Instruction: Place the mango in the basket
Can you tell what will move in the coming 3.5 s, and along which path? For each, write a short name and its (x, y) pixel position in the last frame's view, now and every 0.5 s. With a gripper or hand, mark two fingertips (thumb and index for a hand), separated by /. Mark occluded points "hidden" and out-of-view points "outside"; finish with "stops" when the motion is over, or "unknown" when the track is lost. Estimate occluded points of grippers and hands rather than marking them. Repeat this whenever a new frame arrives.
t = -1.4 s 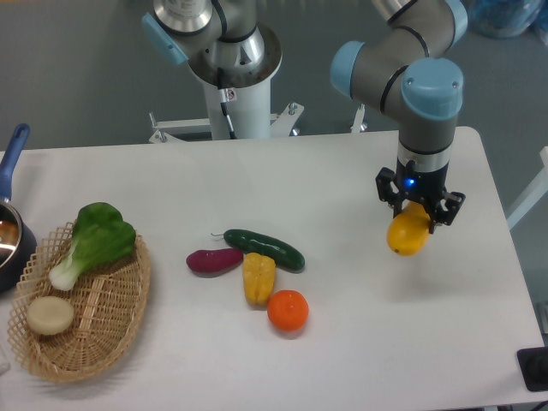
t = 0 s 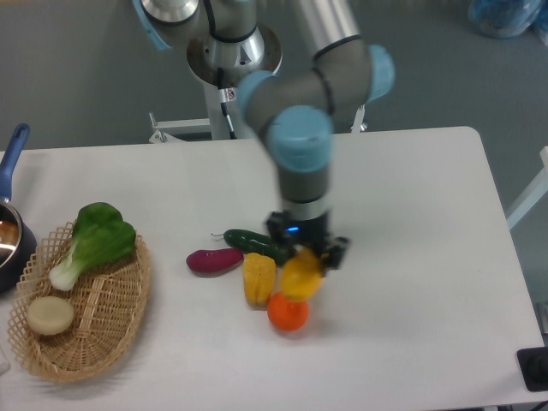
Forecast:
yellow mango: (301, 274) (184, 285) (132, 310) (105, 333) (96, 338) (83, 332) stops
orange fruit: (288, 310) (288, 310) (288, 310) (288, 310) (288, 310) (288, 310) (288, 310) (253, 338)
human hand: outside outside outside outside outside outside (313, 336)/(302, 312) (269, 357)/(264, 329)
gripper: (327, 270)/(306, 262) (195, 282)/(177, 271) (143, 303)/(125, 294) (128, 333)/(102, 323) (126, 333)/(82, 314) (129, 323)/(83, 305) (280, 286)/(233, 281) (404, 261)/(353, 254)

